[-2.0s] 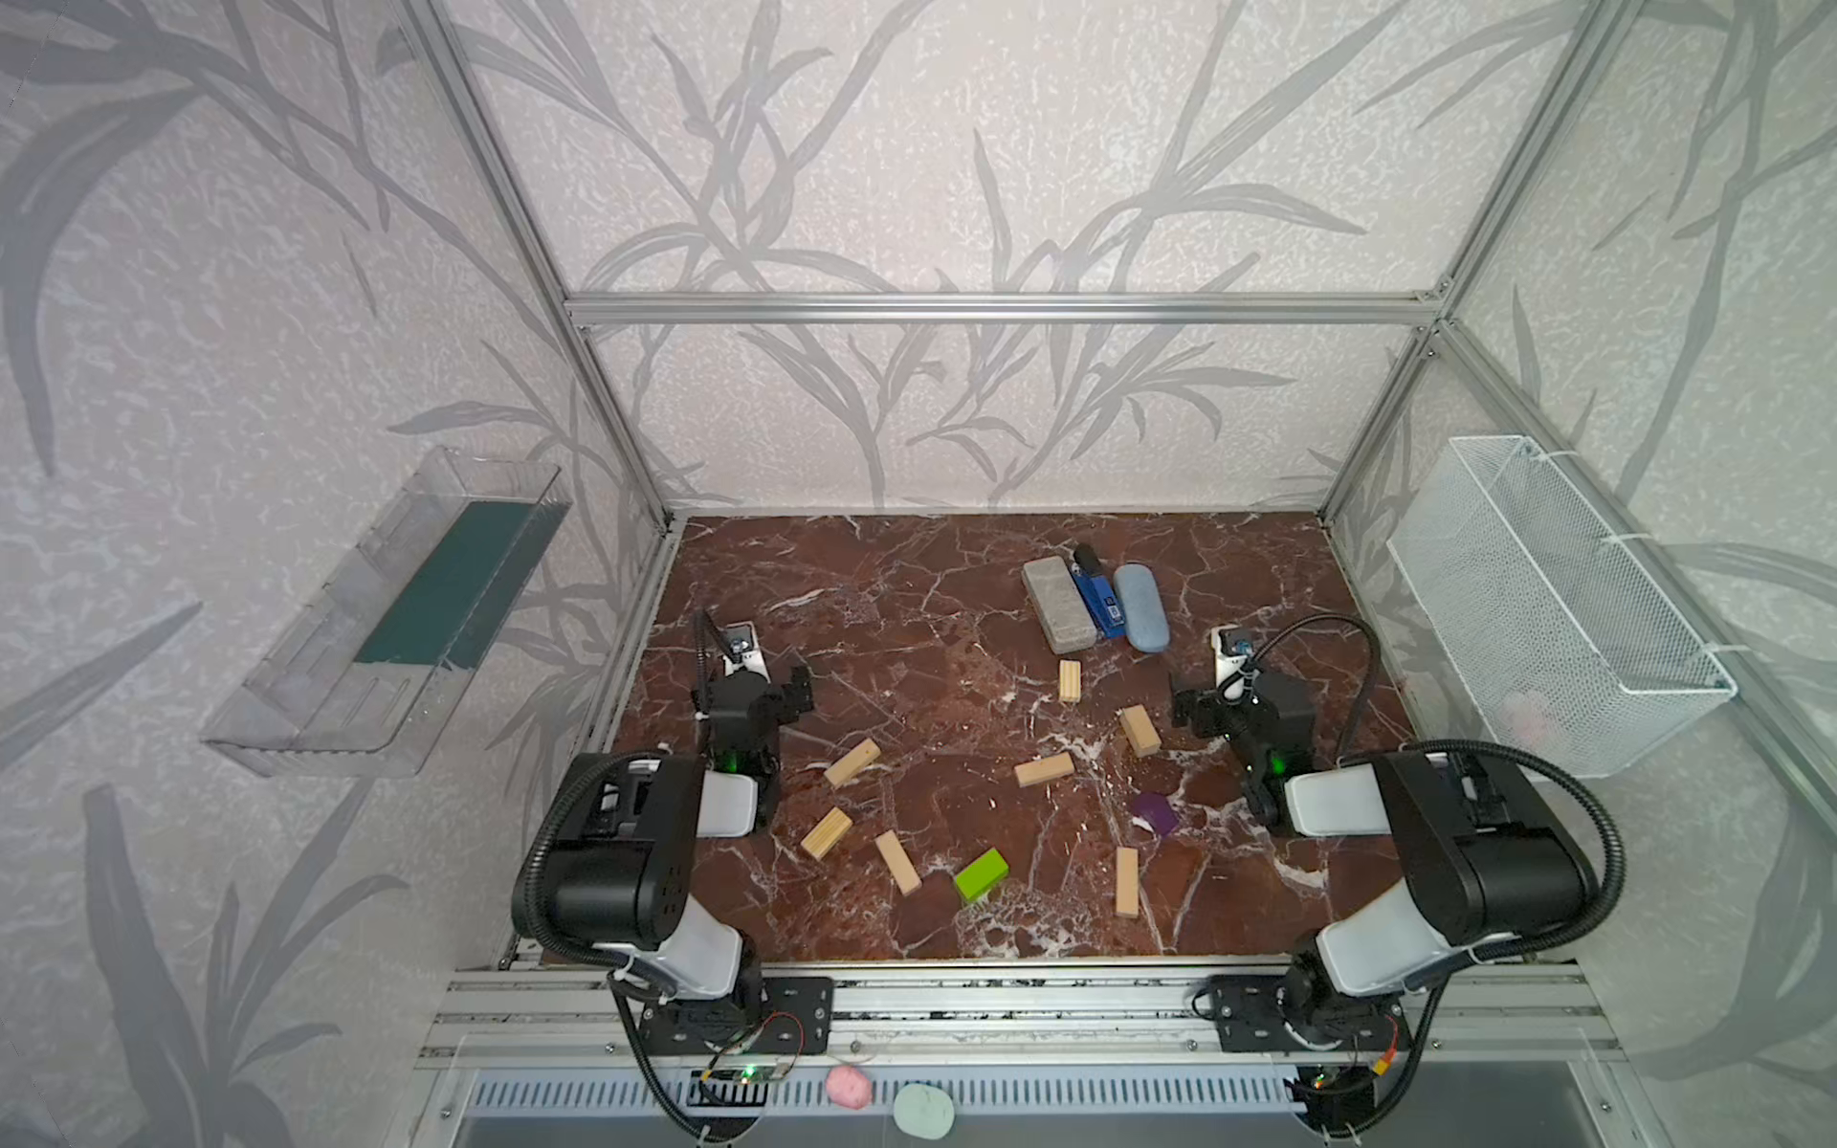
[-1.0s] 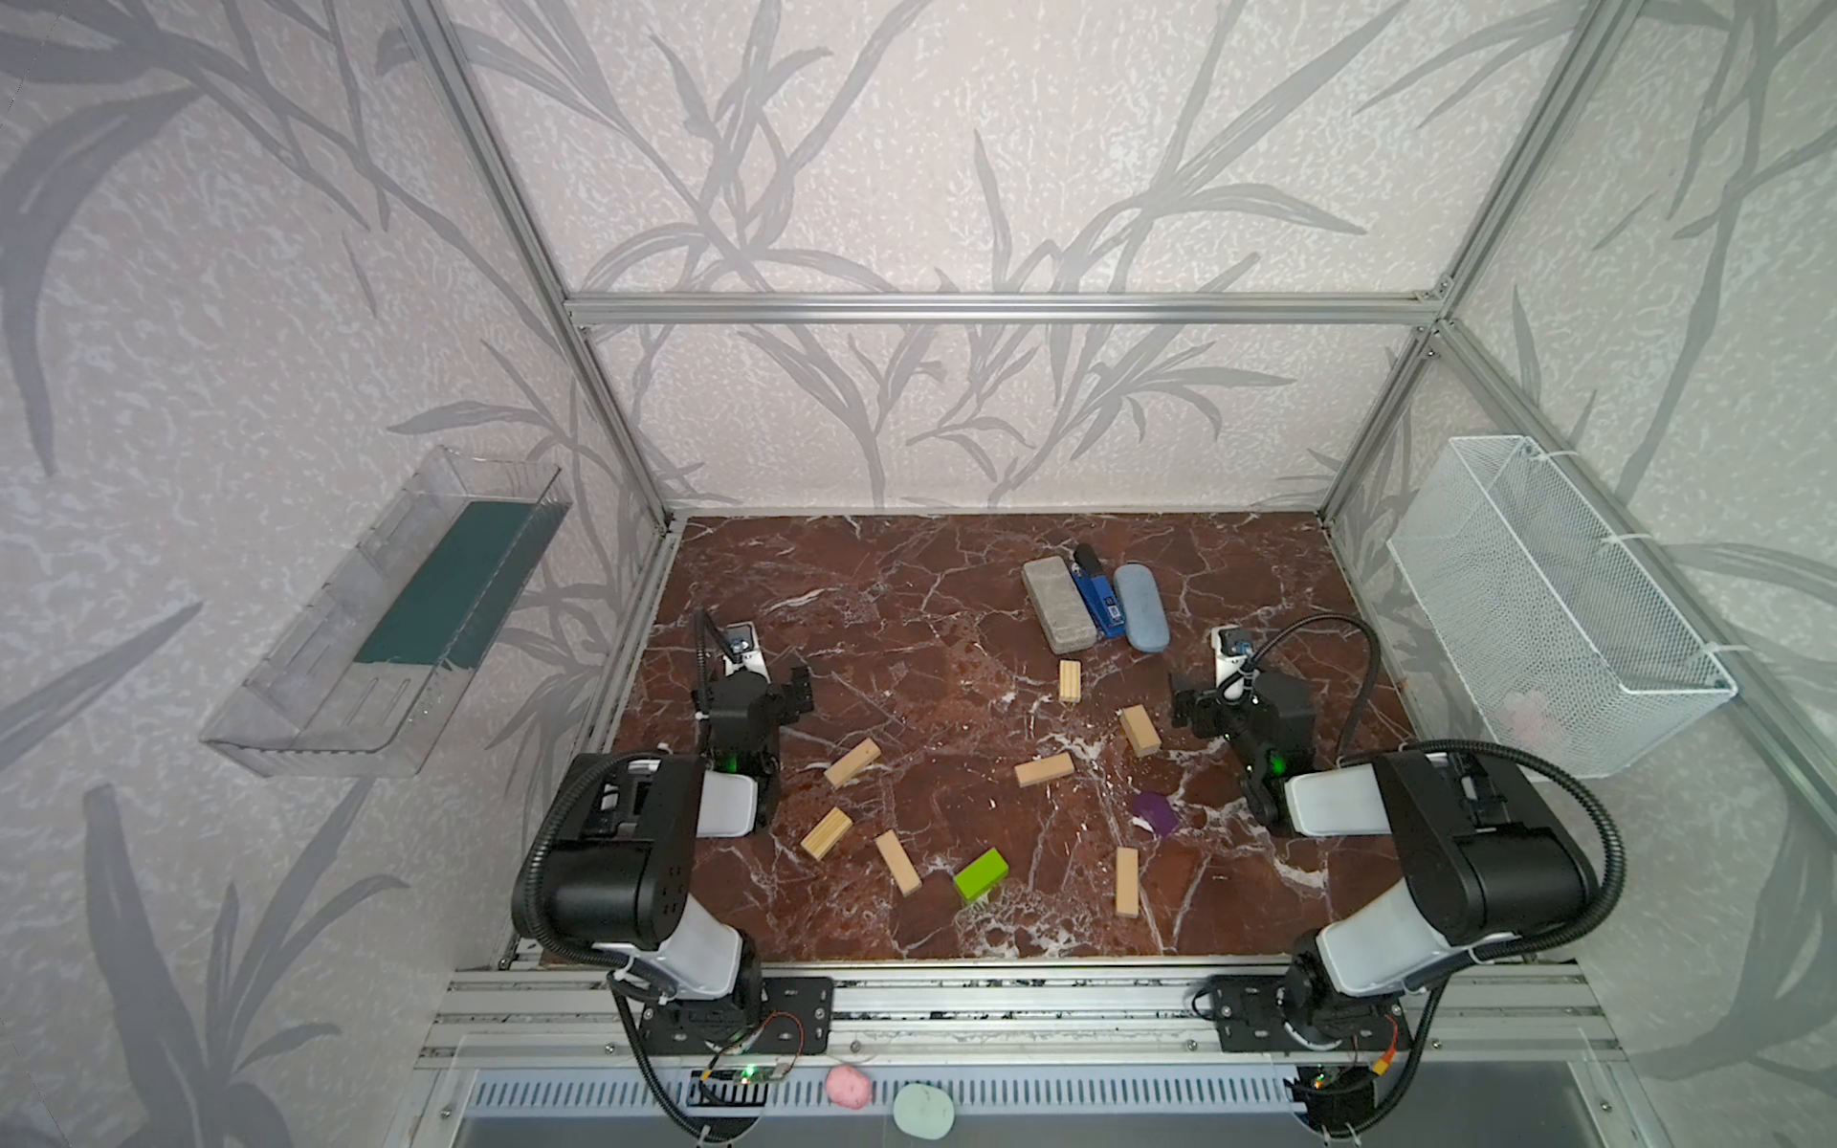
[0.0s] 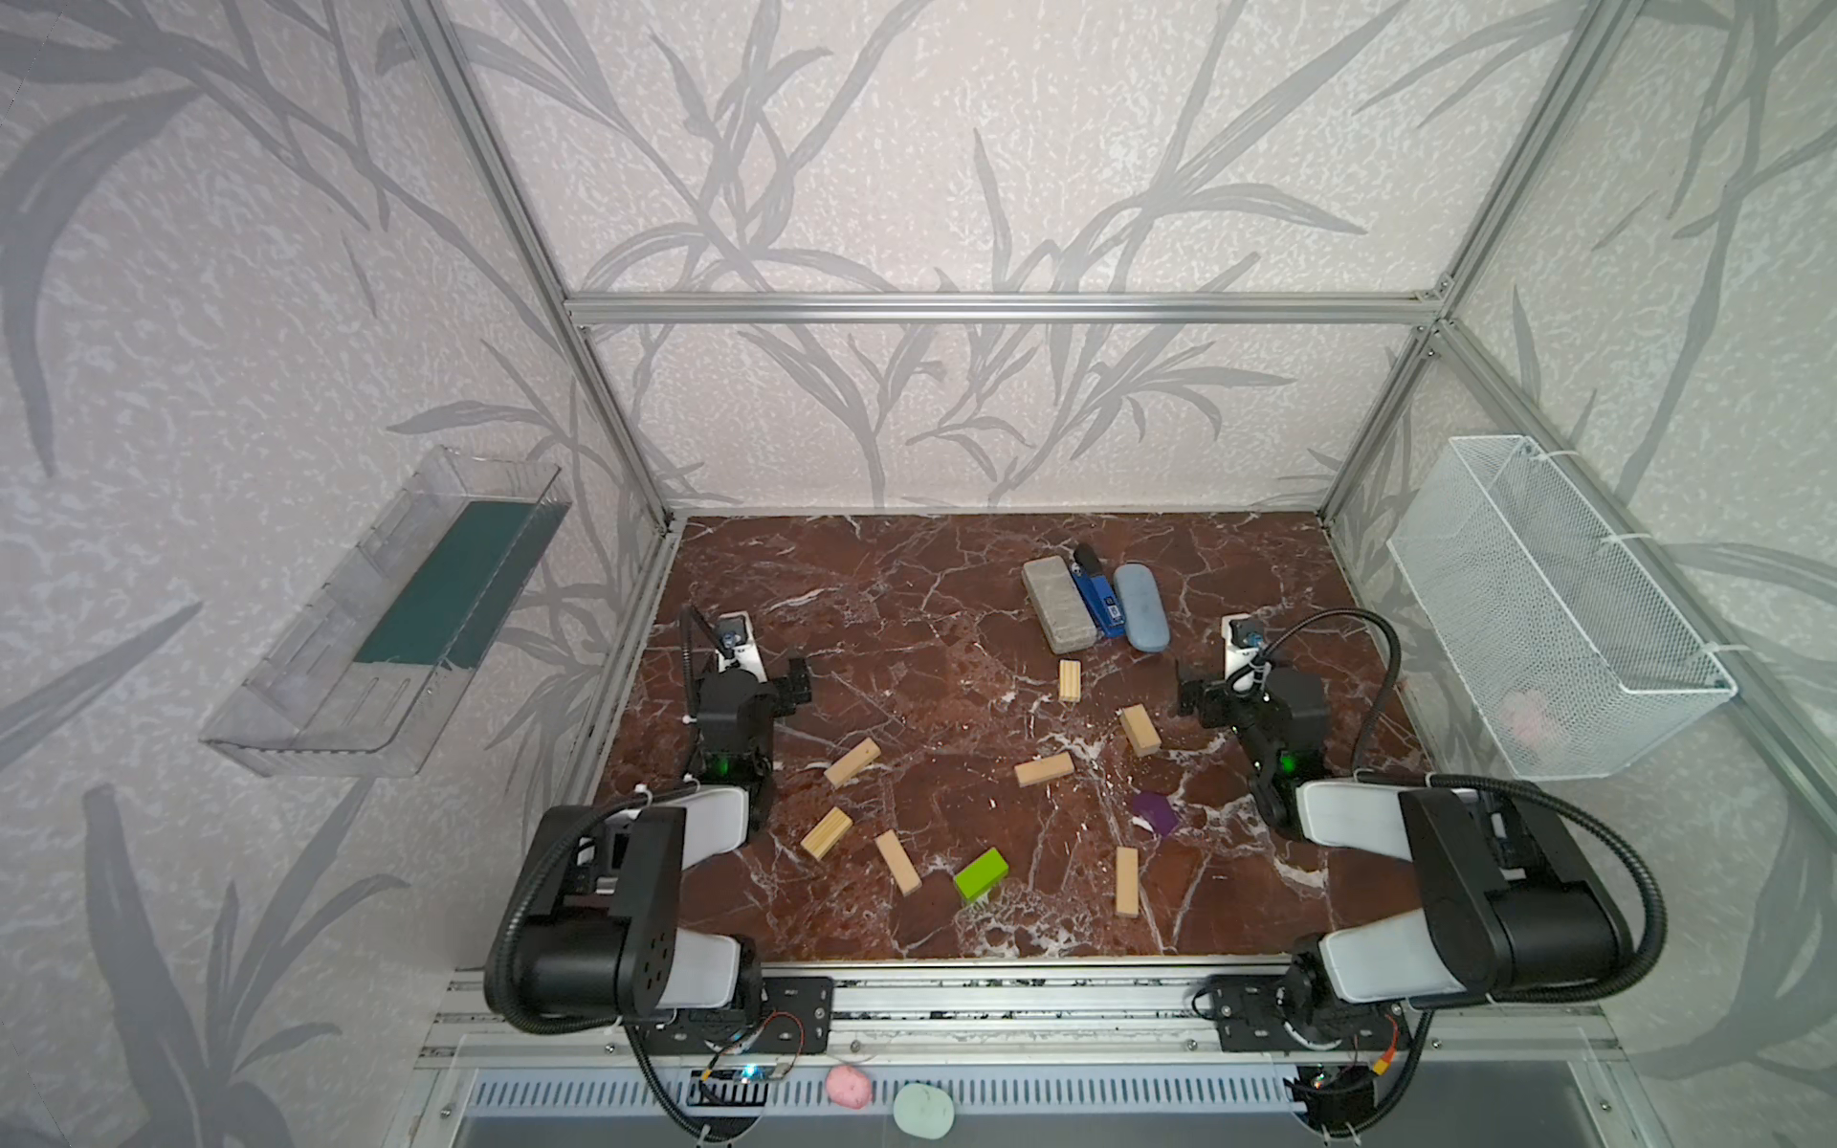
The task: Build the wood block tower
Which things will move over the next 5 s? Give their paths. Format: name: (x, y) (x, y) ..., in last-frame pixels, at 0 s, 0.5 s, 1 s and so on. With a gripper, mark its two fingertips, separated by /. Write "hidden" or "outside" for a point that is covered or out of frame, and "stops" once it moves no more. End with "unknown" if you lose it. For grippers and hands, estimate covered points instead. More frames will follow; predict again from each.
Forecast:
robot's left gripper: (714, 655)/(787, 645) (716, 637)/(787, 616) (765, 657)/(825, 631) (895, 703)/(959, 712) (974, 734)/(1029, 771) (1018, 745)/(1056, 783) (1034, 748)/(1065, 781) (1037, 758)/(1057, 780) (1037, 753)/(1048, 763) (995, 749)/(1008, 753) (975, 740)/(987, 741)
robot's right gripper: (1179, 658)/(1249, 648) (1199, 630)/(1268, 639) (1152, 659)/(1211, 673) (1096, 722)/(1156, 722) (1089, 755)/(1147, 746) (1101, 750)/(1162, 740) (1110, 742)/(1173, 734) (1111, 742)/(1174, 734) (1103, 746)/(1164, 735) (1082, 765)/(1138, 749) (1051, 784)/(1101, 757)

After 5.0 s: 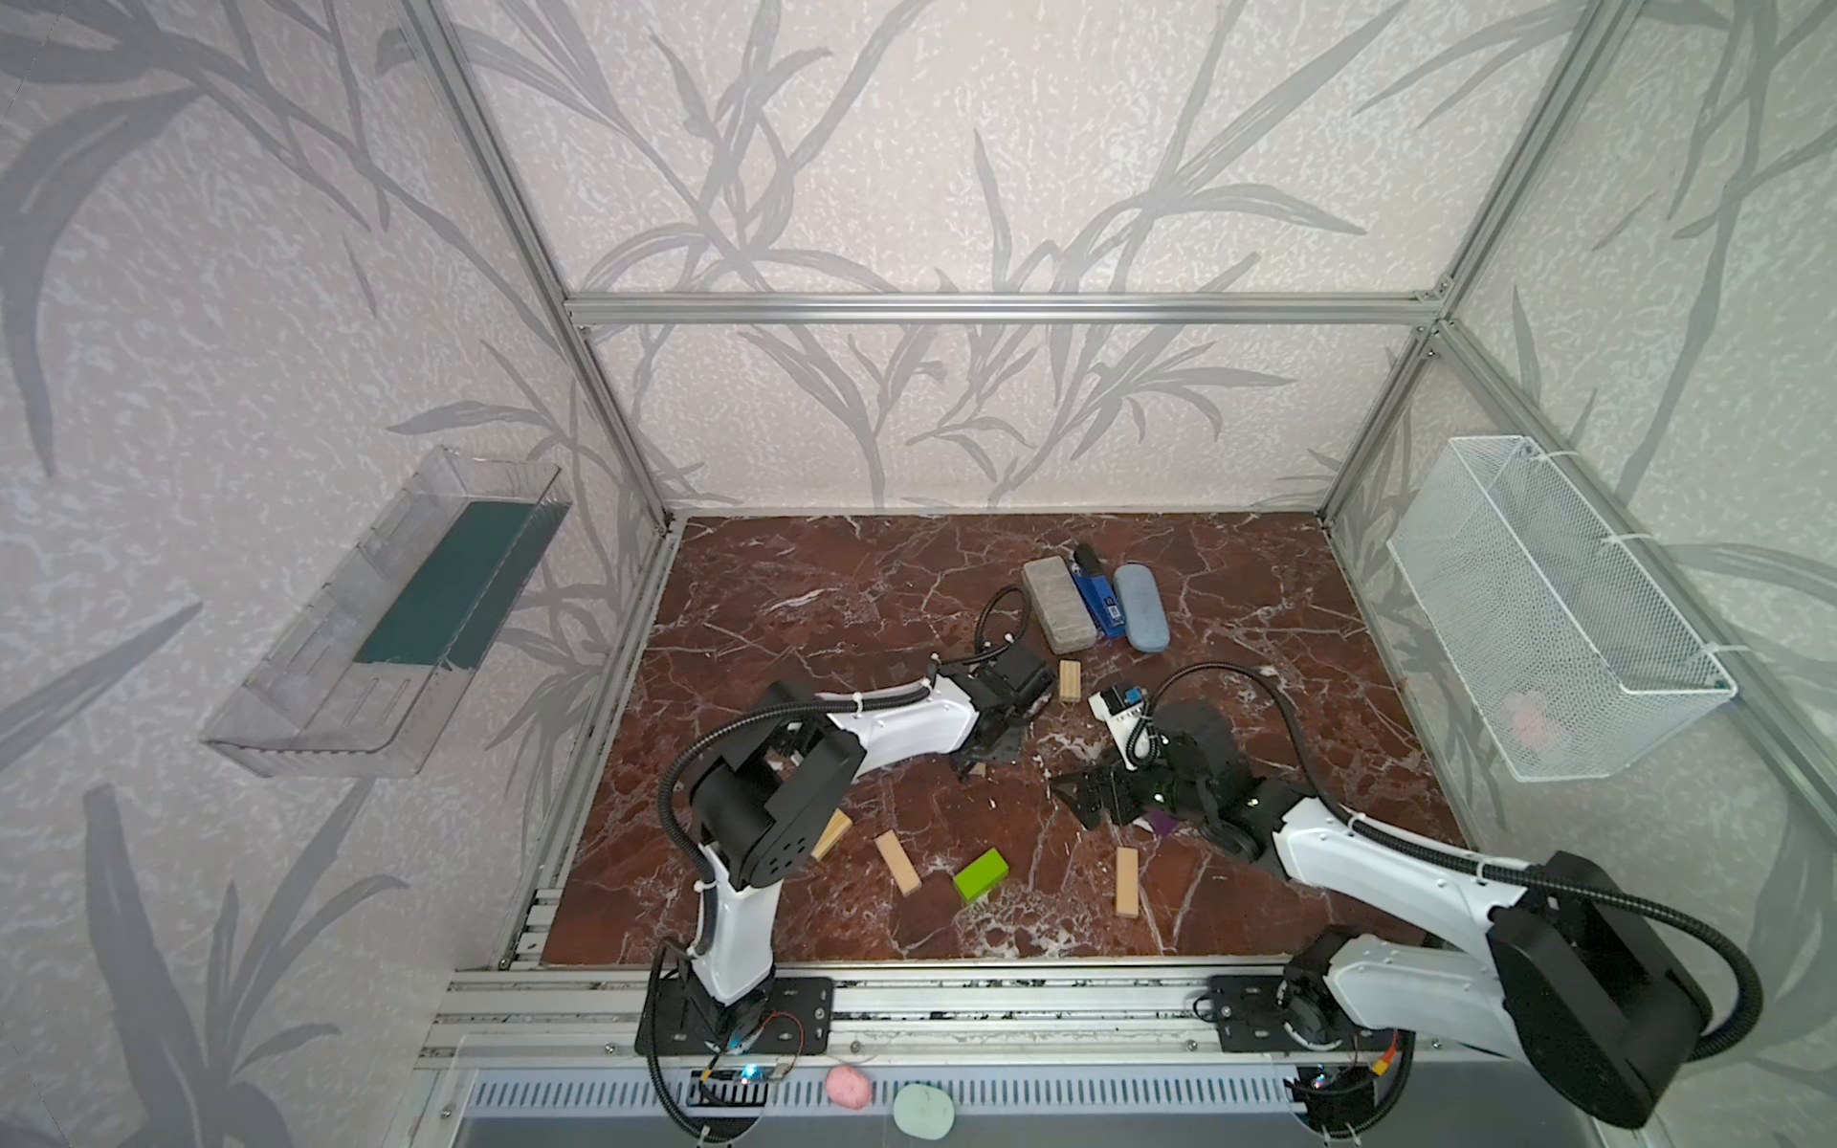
wooden block: (1125, 881) (1125, 881) (1125, 881) (1125, 881) (1125, 881) (1125, 881) (1125, 881) hidden (1125, 881) (1117, 870) (1093, 836)
robot's left gripper: (975, 740)/(987, 741) (973, 736)/(988, 737) (967, 736)/(989, 737) (964, 736)/(990, 737) (963, 726)/(992, 725) (948, 731)/(986, 730) (934, 756)/(978, 759) (923, 767)/(968, 771) (919, 769)/(964, 773) (916, 767)/(961, 770) (908, 755)/(953, 755)
robot's right gripper: (1051, 784)/(1101, 757) (1046, 787)/(1095, 758) (1046, 786)/(1095, 757) (1048, 779)/(1098, 749) (1056, 773)/(1108, 745) (1093, 785)/(1157, 772) (1116, 874)/(1168, 871) (1115, 898)/(1158, 897) (1108, 884)/(1140, 884) (1111, 881)/(1132, 880) (1080, 842)/(1100, 841)

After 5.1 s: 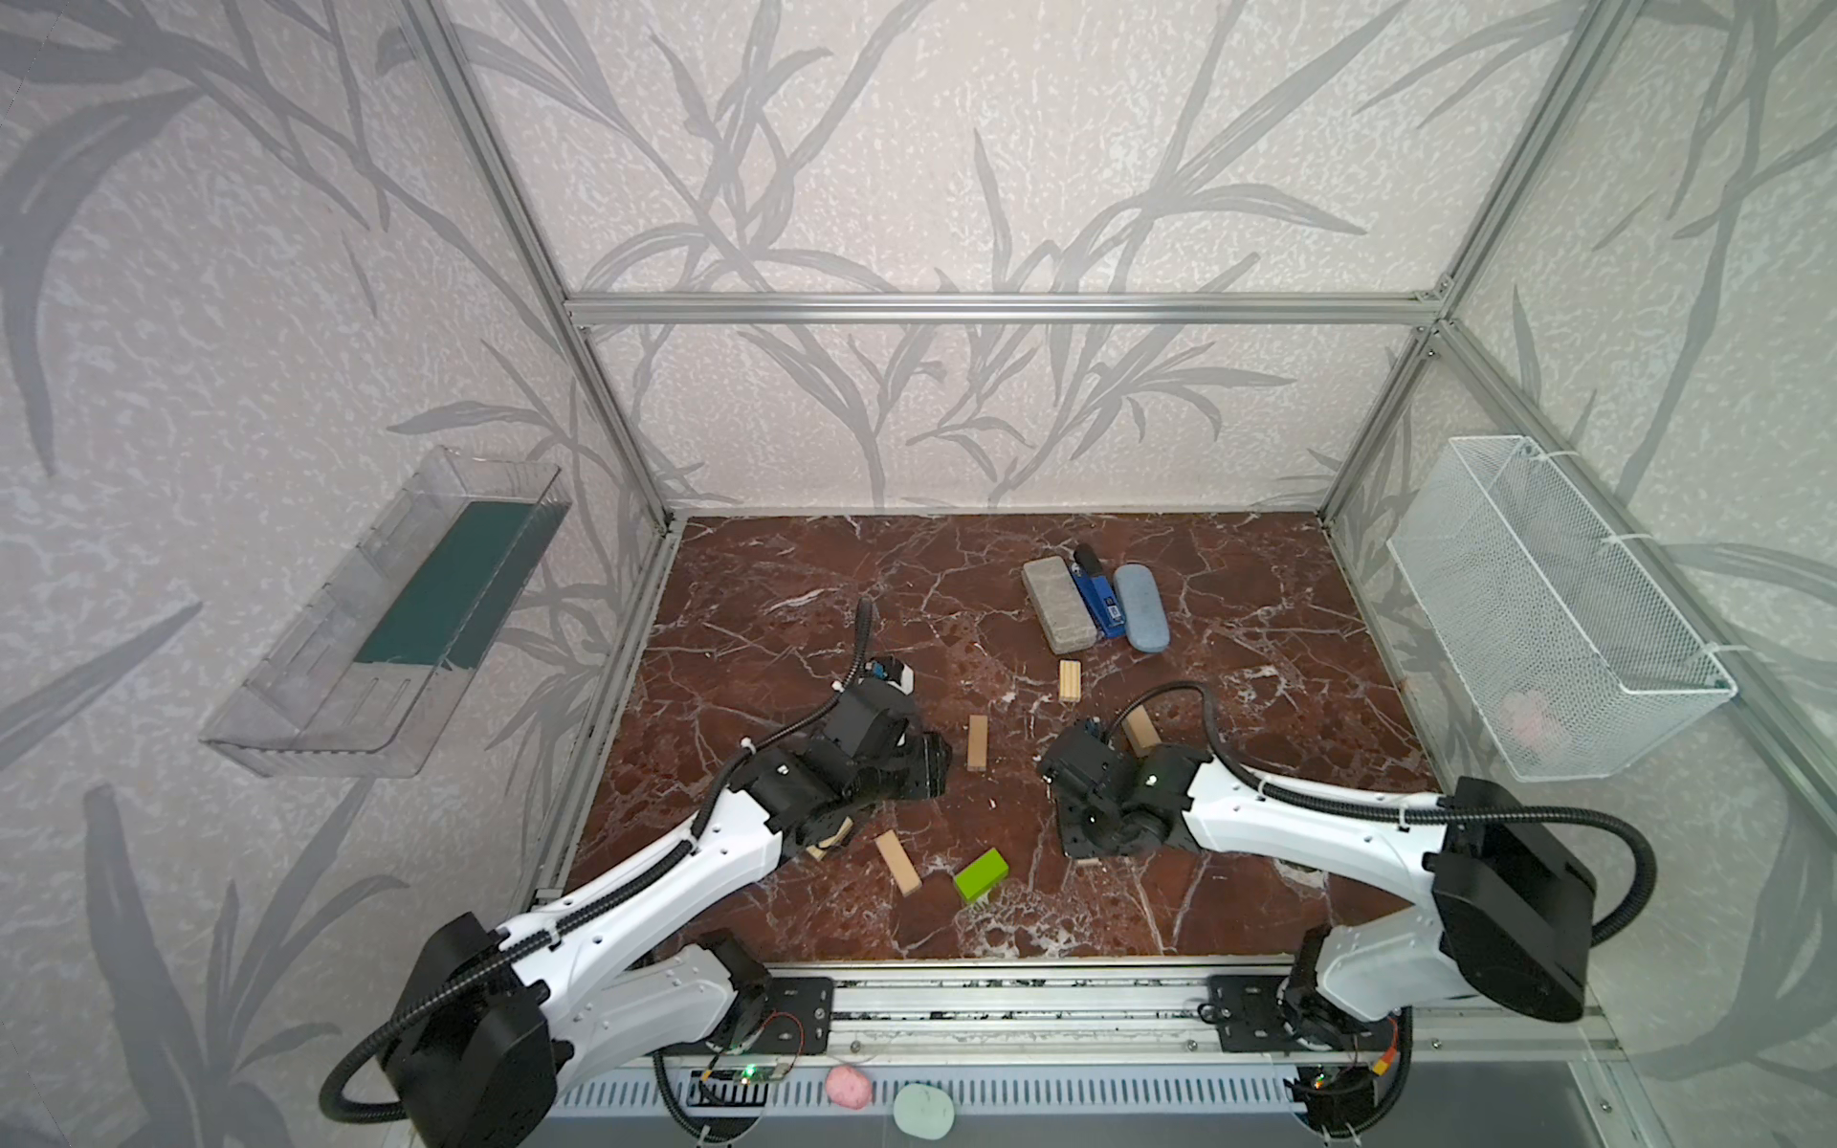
wooden block: (1088, 829) (1045, 775) (1025, 749) (1011, 742) (1006, 741) stops
robot's right gripper: (1071, 830)/(1091, 829) (1030, 775)/(1049, 775) (1014, 745)/(1033, 747) (998, 739)/(1016, 741) (992, 740)/(1014, 742) (1002, 732)/(1025, 735) (1007, 747)/(1026, 751) (1003, 742)/(1018, 745) stops

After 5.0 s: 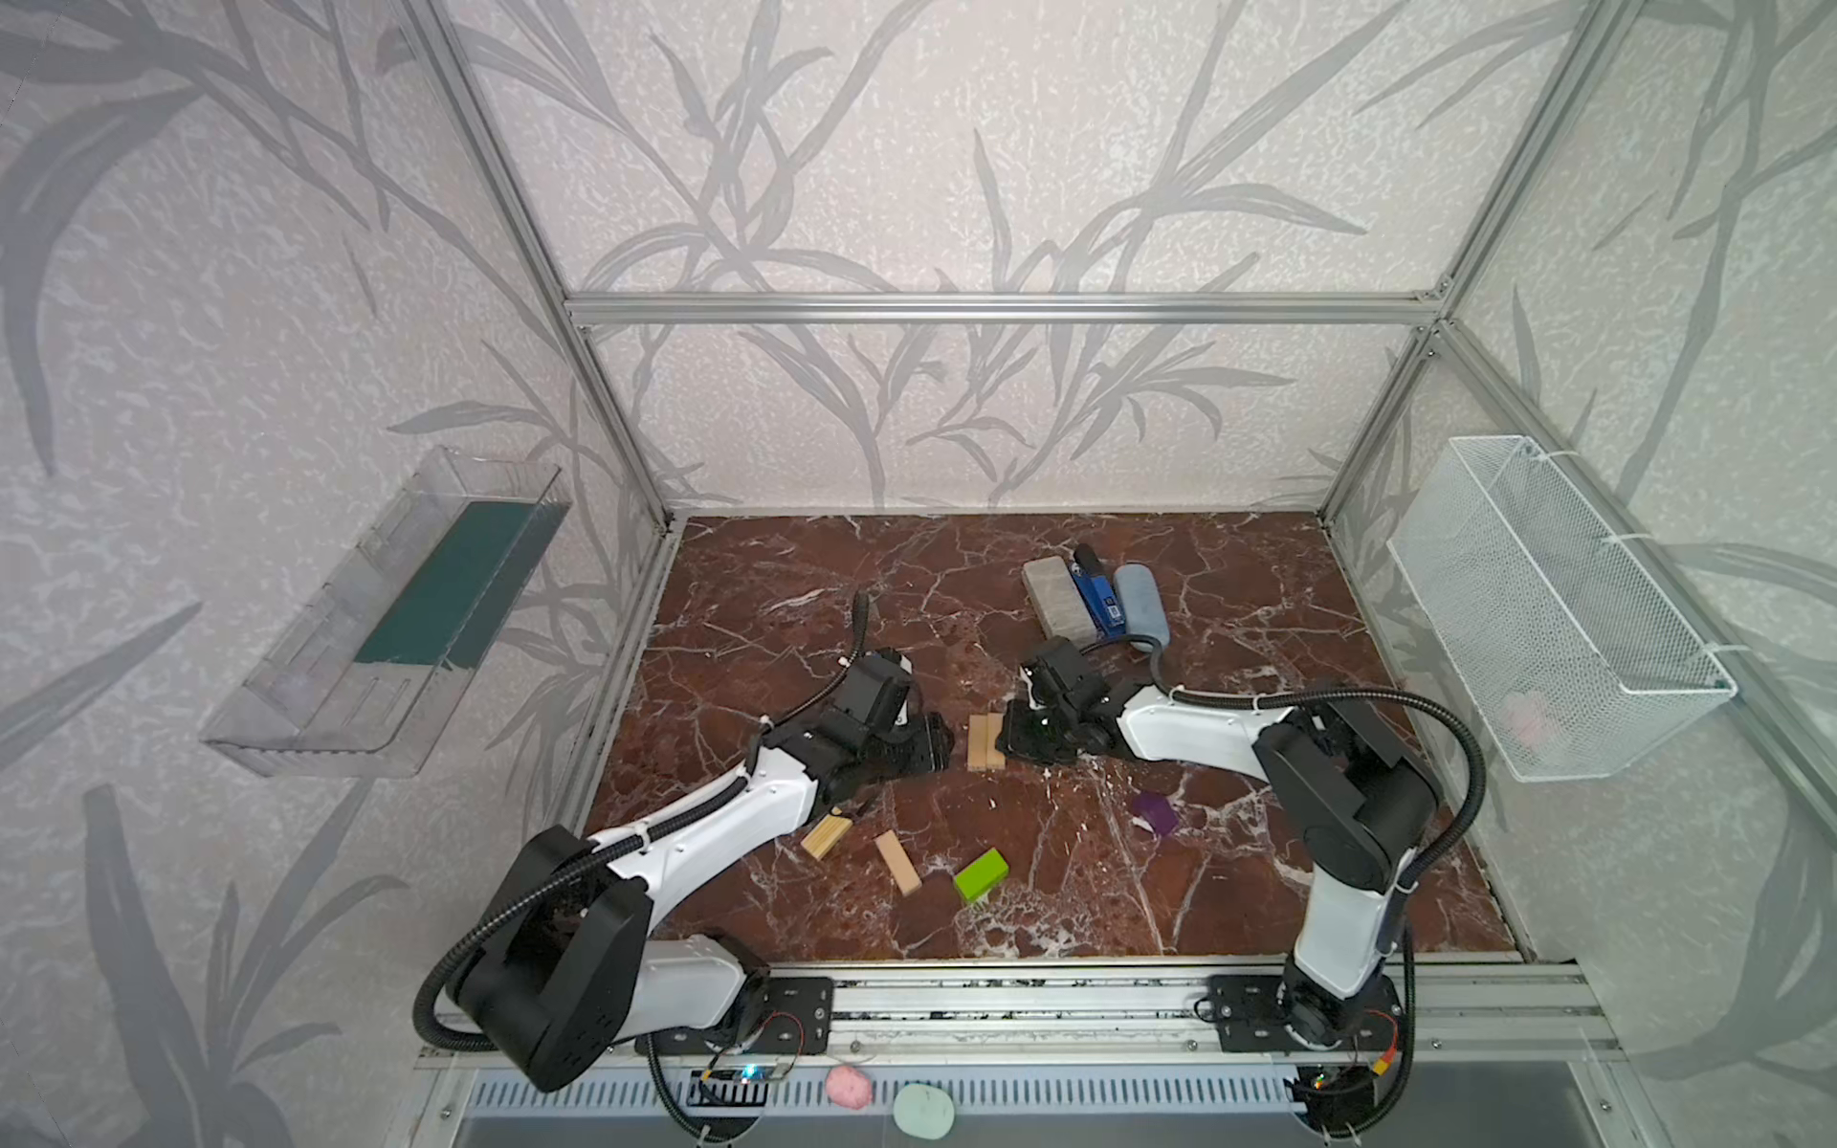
robot's left gripper: (913, 746)/(952, 740) (913, 746)/(952, 740) (912, 747)/(951, 740) (910, 747)/(950, 740) (906, 738)/(946, 732) (873, 759)/(917, 749) (868, 854)/(918, 835) (878, 870)/(921, 850) (885, 871)/(915, 858) (891, 867)/(912, 859) (893, 854)/(909, 850)
robot's right gripper: (996, 743)/(1006, 746) (995, 745)/(1006, 747) (994, 749)/(1004, 751) (992, 750)/(1004, 752) (993, 736)/(1014, 737) (1012, 754)/(1045, 740) (995, 828)/(1025, 795) (986, 826)/(1016, 792) (988, 823)/(1020, 787) stops

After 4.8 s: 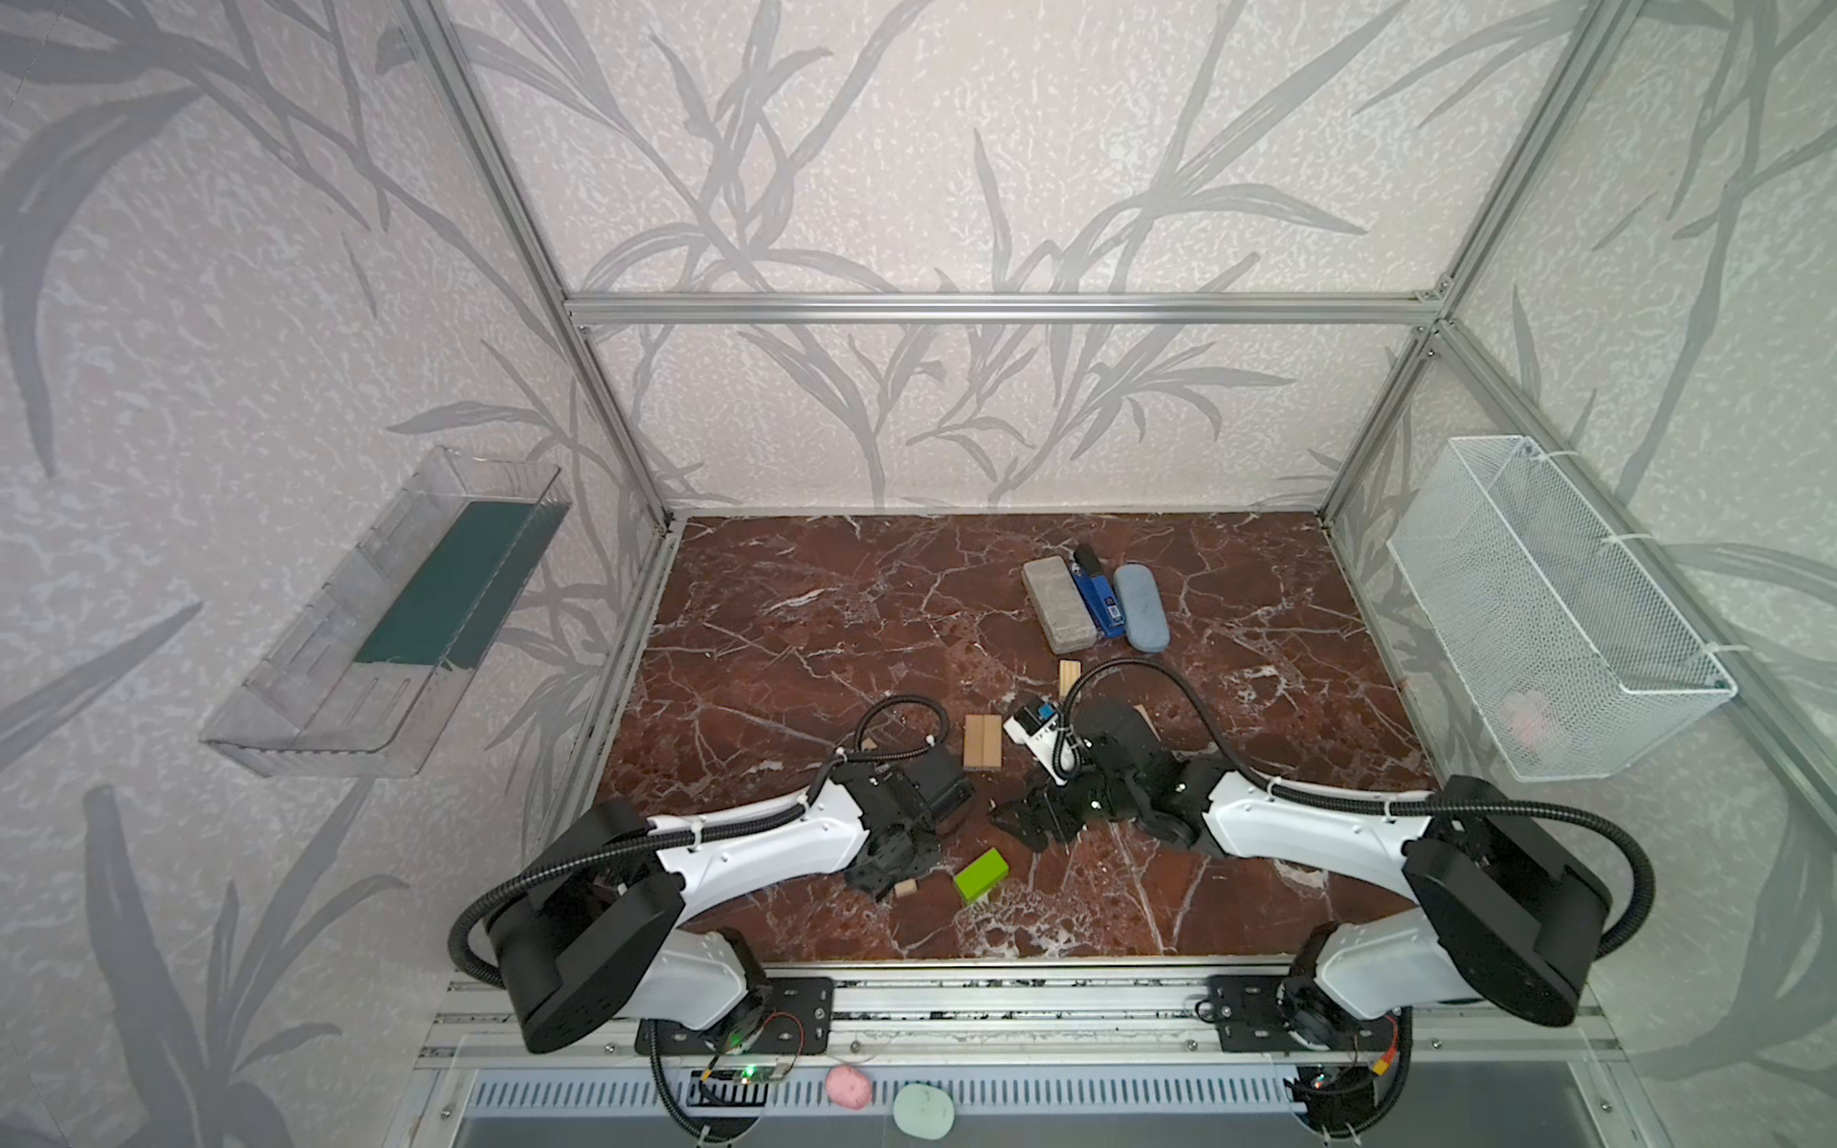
wooden block: (896, 864) hidden hidden (953, 743) hidden hidden hidden hidden hidden hidden hidden
robot's left gripper: (893, 864)/(909, 859) (914, 807)/(929, 805) (942, 757)/(956, 758) (962, 737)/(975, 737) stops
robot's right gripper: (989, 820)/(1024, 783) (1008, 806)/(1049, 769) (1031, 781)/(1077, 753) stops

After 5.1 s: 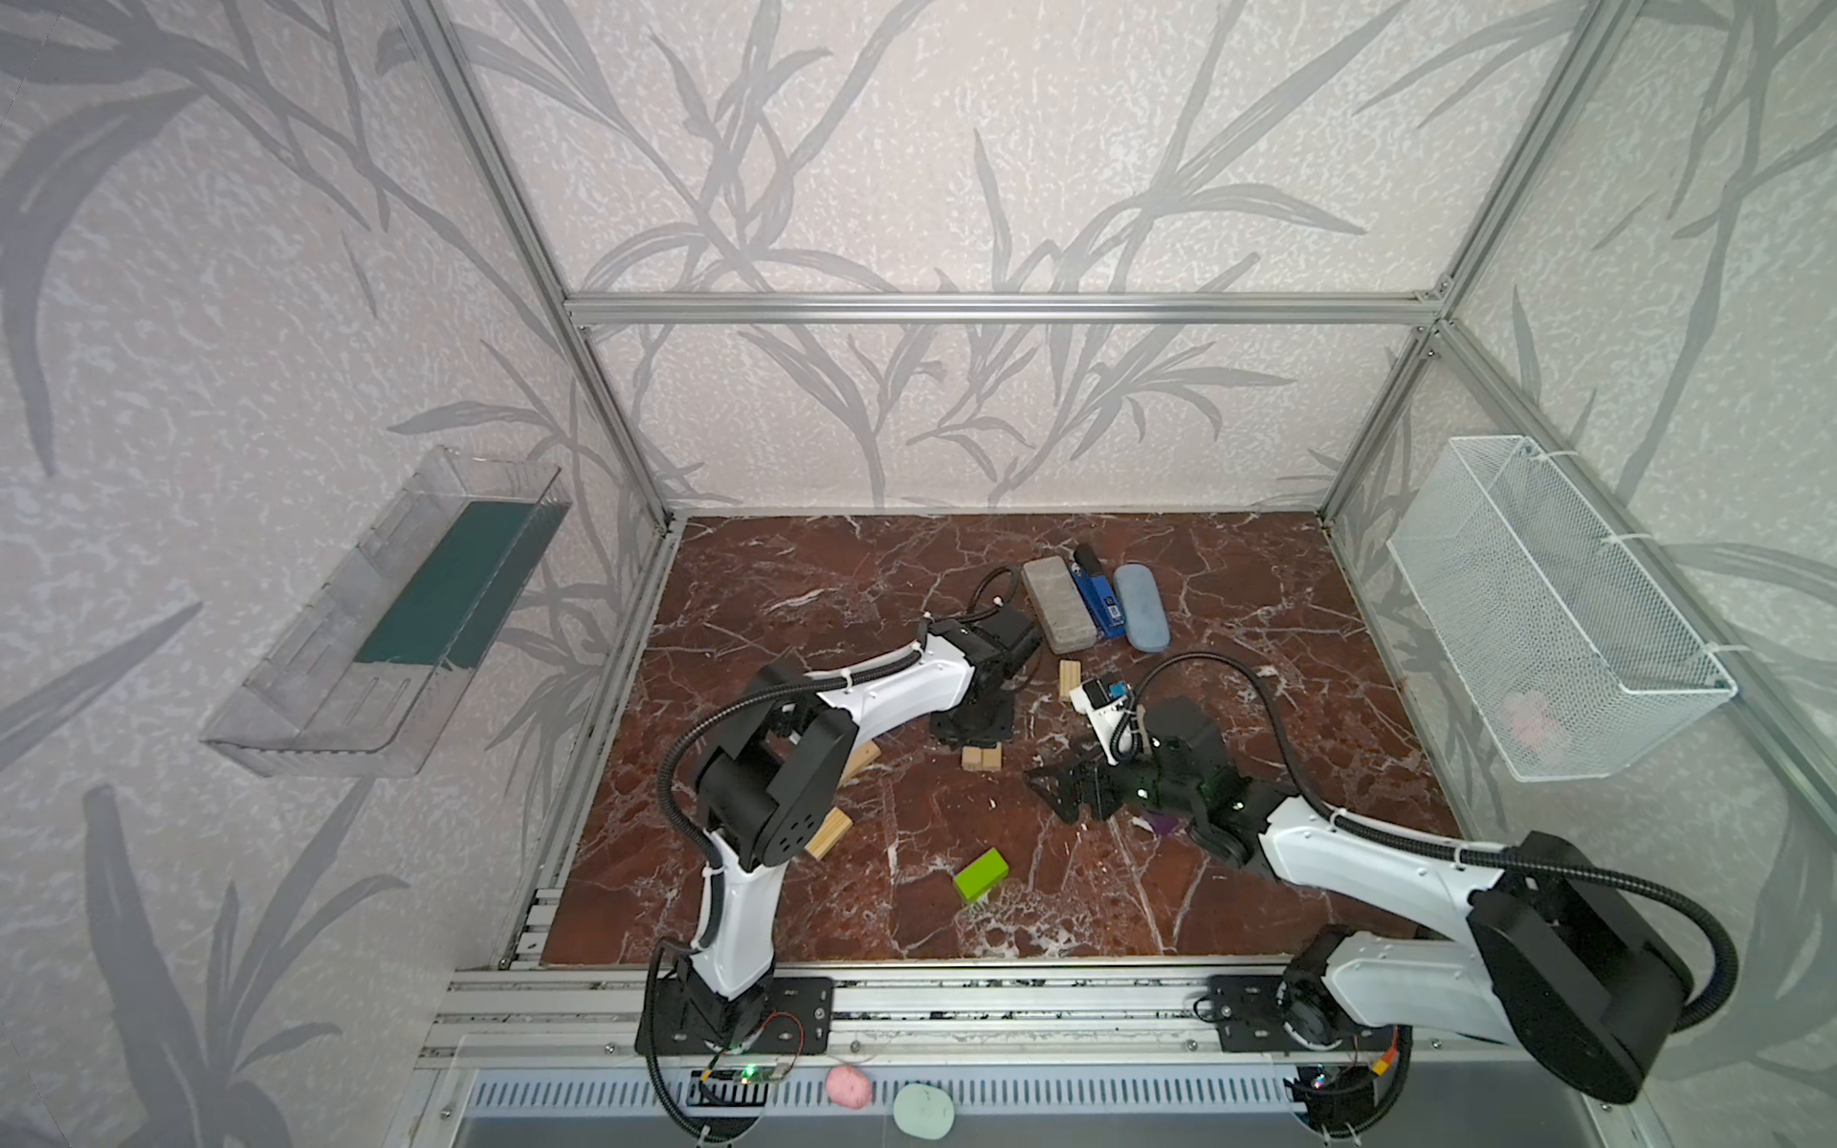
robot's left gripper: (971, 738)/(984, 739) (972, 738)/(984, 739) (972, 738)/(985, 739) (969, 738)/(987, 739) (965, 738)/(989, 739) (953, 710)/(984, 709) (850, 708)/(885, 700) (762, 721)/(802, 704) (731, 738)/(776, 716) (711, 749)/(762, 724) (701, 754)/(756, 726)
robot's right gripper: (1026, 776)/(1069, 746) (1026, 776)/(1069, 746) (1026, 776)/(1069, 746) (1026, 776)/(1069, 746) (1026, 776)/(1069, 746) (1027, 780)/(1072, 749) (942, 776)/(994, 734) (871, 798)/(926, 774) (839, 786)/(890, 770) (823, 776)/(871, 757) (828, 764)/(867, 745)

